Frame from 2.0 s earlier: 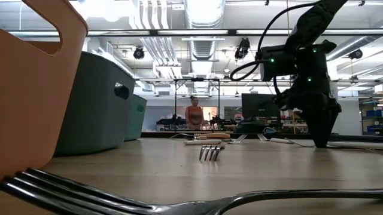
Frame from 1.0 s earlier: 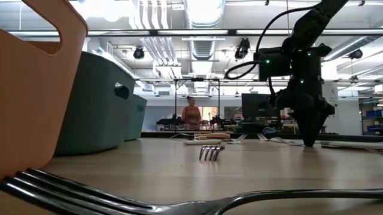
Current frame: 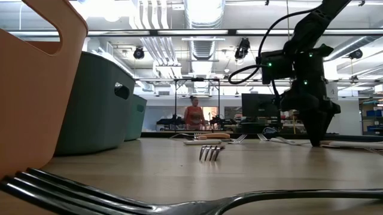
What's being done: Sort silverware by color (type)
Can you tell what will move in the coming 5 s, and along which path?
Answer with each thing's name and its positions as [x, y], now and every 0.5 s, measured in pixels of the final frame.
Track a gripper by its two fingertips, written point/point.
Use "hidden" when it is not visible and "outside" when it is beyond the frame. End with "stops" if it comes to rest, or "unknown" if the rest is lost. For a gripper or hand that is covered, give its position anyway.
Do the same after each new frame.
peach-handled fork: [311, 143] [311, 142] [312, 142] [312, 142] [314, 142] [316, 142] [296, 122] [243, 74] [191, 25] [185, 26] [179, 28]
robot's left gripper: outside outside outside outside outside outside outside [141, 7]/[149, 1] [176, 19]/[184, 12] [173, 33]/[180, 27] [176, 30]/[182, 25]
robot's right gripper: [315, 147]/[317, 146] [310, 145]/[312, 145] [347, 131]/[352, 131] [366, 130]/[372, 130] [370, 149]/[376, 149] [378, 156]/[381, 156] [318, 119]/[320, 121] [234, 54]/[235, 57] [203, 46]/[205, 48] [186, 43]/[188, 44] [181, 39]/[183, 41]

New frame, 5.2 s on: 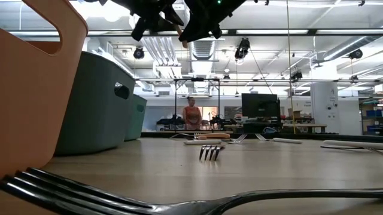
peach-handled fork: [177, 28] [166, 34] hidden hidden hidden hidden hidden hidden hidden hidden hidden
robot's left gripper: [180, 29]/[183, 25] [177, 27]/[177, 26] [126, 66]/[127, 66] [93, 97]/[94, 99] [101, 92]/[103, 94] [136, 41]/[138, 39] [152, 16]/[154, 12] [156, 9]/[158, 5] [157, 6]/[159, 1] stops
robot's right gripper: [181, 39]/[183, 41] [182, 37]/[187, 40] [207, 59]/[213, 62] [243, 87]/[248, 87] [263, 96]/[268, 97] [323, 97]/[322, 100] [335, 124]/[332, 126] [337, 137]/[334, 139] [335, 142]/[332, 143] [342, 148]/[339, 148] [339, 147]/[339, 147]

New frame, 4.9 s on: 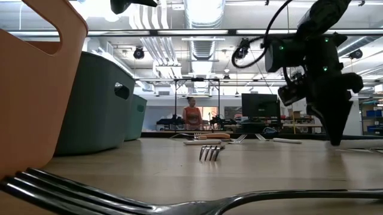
white-handled fork: [371, 144] [369, 144] [371, 145] [370, 142] [362, 129] [317, 94] [246, 35] [212, 4] [209, 5] [203, 8] [200, 7]
robot's left gripper: [157, 5]/[159, 1] [156, 4]/outside [156, 4]/outside [155, 4]/outside [155, 4]/outside [172, 13]/[175, 8] [191, 8]/[193, 3] [194, 14]/[196, 9] [197, 19]/[201, 10] [198, 15]/[202, 4] [198, 15]/[202, 4]
robot's right gripper: [340, 148]/[339, 148] [333, 141]/[333, 141] [337, 147]/[336, 148] [338, 151]/[336, 152] [339, 145]/[339, 145] [275, 91]/[275, 92] [216, 20]/[217, 20] outside outside outside outside

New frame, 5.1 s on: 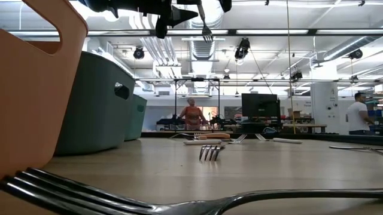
white-handled fork: [200, 7] [200, 7] [200, 7] [187, 11] [166, 18] hidden hidden hidden hidden hidden hidden
robot's left gripper: [199, 15]/[202, 5] [202, 8]/[202, 5] [203, 7]/[203, 6] [199, 10]/[199, 9] [147, 6]/[147, 5] outside outside outside outside outside outside
robot's right gripper: outside outside outside/[189, 1] outside/[198, 4] [226, 2]/[227, 11] [237, 25]/[238, 31] [251, 36]/[253, 42] [298, 32]/[299, 39] [365, 12]/[359, 24] outside outside

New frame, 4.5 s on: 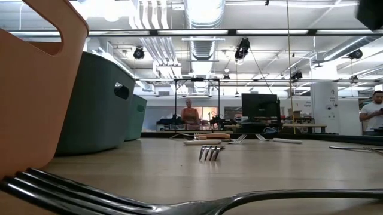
peach-handled fork: [381, 152] [381, 152] [381, 152] [381, 151] [362, 121] [301, 59] [241, 21] [220, 10] [216, 15] [213, 17] [214, 14]
robot's left gripper: outside outside outside outside outside outside outside outside outside [207, 18]/[212, 14] [205, 26]/[210, 21]
robot's right gripper: outside outside outside outside outside [351, 83]/[349, 87] [247, 38]/[248, 42] [221, 25]/[223, 27] [221, 38]/[222, 39] [225, 43]/[227, 43] [219, 35]/[220, 36]

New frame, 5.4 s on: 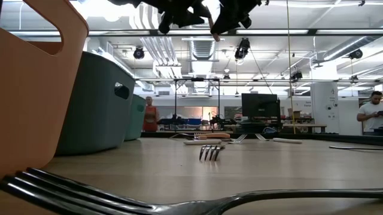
peach-handled fork: [210, 17] [206, 17] [200, 19] [172, 31] [144, 43] [116, 56] hidden hidden hidden hidden hidden
robot's left gripper: [205, 21]/[210, 16] [203, 21]/[208, 16] [207, 22]/[209, 20] [209, 23]/[210, 22] [189, 34]/[190, 33] [101, 64]/[102, 64] [76, 90]/[76, 92] [94, 77]/[96, 79] [123, 39]/[126, 37] [125, 23]/[128, 20] [126, 23]/[128, 20]
robot's right gripper: [212, 34]/[213, 35] [208, 33]/[210, 33] [206, 30]/[208, 31] [207, 31]/[209, 33] [221, 32]/[225, 35] [246, 51]/[250, 52] [281, 63]/[284, 63] [292, 68]/[294, 70] [361, 88]/[362, 90] outside outside

